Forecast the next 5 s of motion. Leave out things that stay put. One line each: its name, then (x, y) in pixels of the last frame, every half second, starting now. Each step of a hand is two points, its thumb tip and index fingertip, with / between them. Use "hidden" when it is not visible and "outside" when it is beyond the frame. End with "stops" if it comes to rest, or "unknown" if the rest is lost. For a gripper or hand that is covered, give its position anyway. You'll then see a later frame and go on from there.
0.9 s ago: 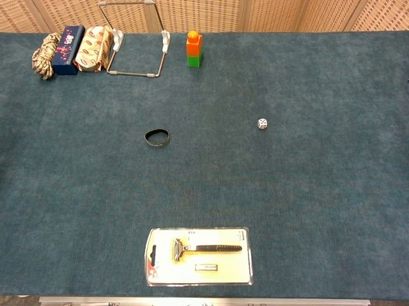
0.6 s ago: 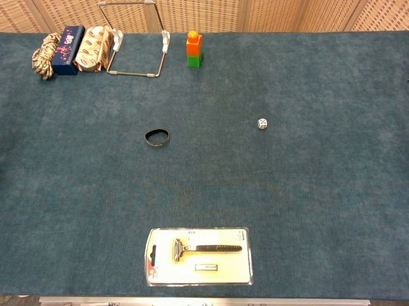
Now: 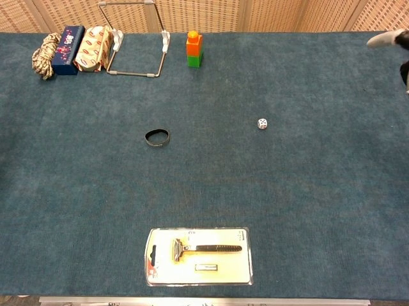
small white die: (263, 124) (263, 124) (263, 124) (263, 124) (262, 124) (256, 124) (254, 124) (254, 124) (253, 126) (250, 131) (249, 132)
five-fingered robot hand: (408, 92)/(368, 44) (340, 119)/(297, 96) (311, 127)/(276, 111) (305, 133)/(275, 118) (297, 136)/(269, 123) (290, 134)/(260, 121) (288, 129)/(259, 115) (283, 128)/(255, 114) (282, 134)/(254, 121) (287, 131)/(256, 115) (335, 96)/(301, 67)

